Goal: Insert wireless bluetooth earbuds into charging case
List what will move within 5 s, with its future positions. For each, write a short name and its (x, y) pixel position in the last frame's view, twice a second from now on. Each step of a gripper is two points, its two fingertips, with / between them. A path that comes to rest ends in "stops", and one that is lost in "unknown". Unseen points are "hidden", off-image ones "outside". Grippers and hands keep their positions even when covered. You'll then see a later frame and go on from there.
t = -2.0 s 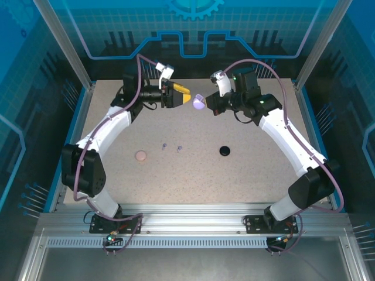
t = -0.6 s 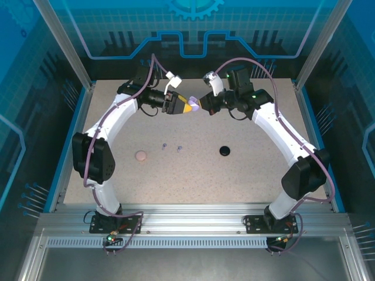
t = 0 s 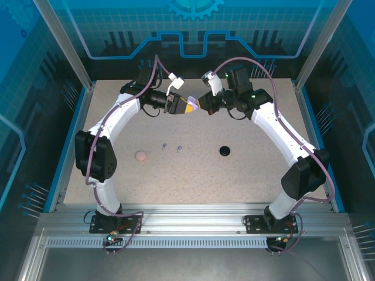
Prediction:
purple charging case: (193, 104) (189, 104) (166, 87) (150, 84) (143, 83) (139, 83) stops
robot's left gripper: (194, 109)/(194, 111) (189, 108)/(190, 109) (167, 89)/(169, 90) (150, 86)/(153, 87) (144, 87)/(148, 87) (140, 85)/(143, 85) stops
robot's right gripper: (199, 102)/(199, 102) (198, 100)/(206, 97) (193, 113)/(205, 113) (180, 134)/(193, 135) (175, 141)/(185, 144) (164, 137)/(173, 139) (161, 140)/(169, 141) (163, 143)/(168, 143) (165, 144)/(170, 144) stops

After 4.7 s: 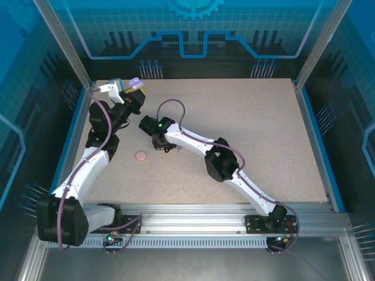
purple charging case: (136, 84) (137, 83) (138, 84) (151, 93) (175, 106) (187, 112) (189, 114) (189, 115) (189, 115) hidden hidden
robot's left gripper: (137, 86)/(140, 86) (137, 86)/(140, 86) (139, 85)/(142, 86) (153, 94)/(156, 96) (177, 107)/(180, 110) (190, 110)/(192, 114) (192, 113)/(194, 117) (192, 113)/(194, 118) (192, 114)/(194, 118) (192, 115)/(194, 119) (191, 111)/(193, 115)
robot's right gripper: (165, 145)/(169, 145) (168, 145)/(170, 145) (173, 116)/(174, 116) (193, 102)/(194, 102) (210, 91)/(211, 91) (204, 96)/(205, 96) (192, 105)/(193, 105) (194, 109)/(194, 109) (193, 111)/(193, 111) (189, 115)/(192, 113) (191, 100)/(207, 96)

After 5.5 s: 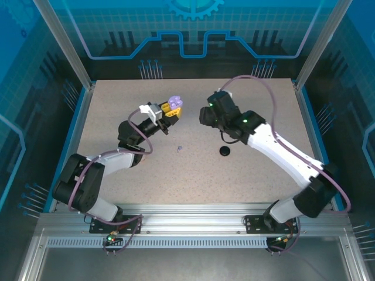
purple charging case: (175, 102) (163, 95) (154, 91) (154, 91) (154, 92) (155, 92) (159, 94) (172, 104) (186, 114) (189, 115) (190, 115)
purple earbud: (173, 104) (162, 97) (153, 94) (153, 94) (153, 94) (154, 95) (158, 96) (170, 105) (184, 115) (187, 117) (187, 117)
robot's left gripper: (176, 101)/(179, 105) (158, 92)/(162, 95) (155, 91)/(159, 93) (155, 91)/(159, 93) (155, 91)/(159, 94) (156, 92)/(160, 94) (158, 93)/(161, 95) (173, 103)/(177, 107) (188, 114)/(190, 118) (191, 114)/(194, 118) (191, 114)/(194, 118)
robot's right gripper: (207, 113)/(220, 116) (183, 138)/(193, 140) (175, 143)/(183, 144) (178, 147)/(184, 148) (179, 147)/(184, 148) (181, 146)/(182, 147) (189, 129)/(190, 129) (208, 103)/(209, 103) (207, 102)/(209, 102) (198, 106)/(200, 106) (194, 110)/(195, 109)

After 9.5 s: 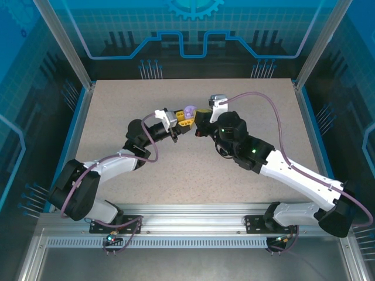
purple charging case: (190, 112) (189, 112) (189, 112) (190, 112) (190, 112) (190, 112) (191, 114) (192, 115) (193, 119) (194, 121) (189, 125)
robot's left gripper: (191, 112)/(194, 116) (191, 112)/(194, 116) (191, 112)/(193, 116) (191, 111)/(193, 115) (191, 112)/(193, 116) (191, 111)/(193, 115) (192, 113)/(195, 117) (193, 114)/(195, 118) (195, 117)/(197, 121) (195, 117)/(197, 121) (188, 123)/(190, 126)
robot's right gripper: (199, 111)/(199, 111) (197, 106)/(197, 106) (197, 107)/(197, 107) (195, 109)/(195, 109) (194, 109)/(202, 109) (196, 97)/(209, 98) (197, 97)/(201, 97) (190, 98)/(194, 98) (192, 104)/(195, 104) (210, 113)/(216, 113) (223, 131)/(235, 133)

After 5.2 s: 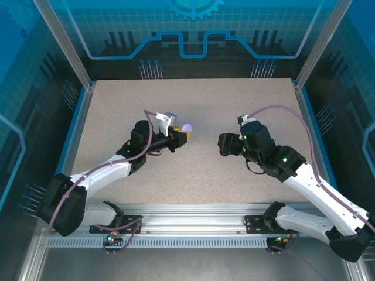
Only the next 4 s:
purple charging case: (187, 128) (189, 141) (190, 154) hidden (190, 157) stops
robot's left gripper: (186, 130)/(189, 132) (189, 146)/(191, 146) (189, 159)/(192, 158) (188, 157)/(193, 157) (169, 141)/(187, 144) (147, 119)/(168, 127) (118, 125)/(141, 130) (122, 139)/(142, 141) (124, 128)/(144, 130)
robot's right gripper: (223, 136)/(236, 139) (231, 140)/(244, 143) (233, 142)/(246, 146) (236, 145)/(252, 149) (235, 142)/(257, 147) (248, 128)/(274, 130) (255, 131)/(278, 133) (249, 136)/(271, 136) (245, 132)/(265, 131)

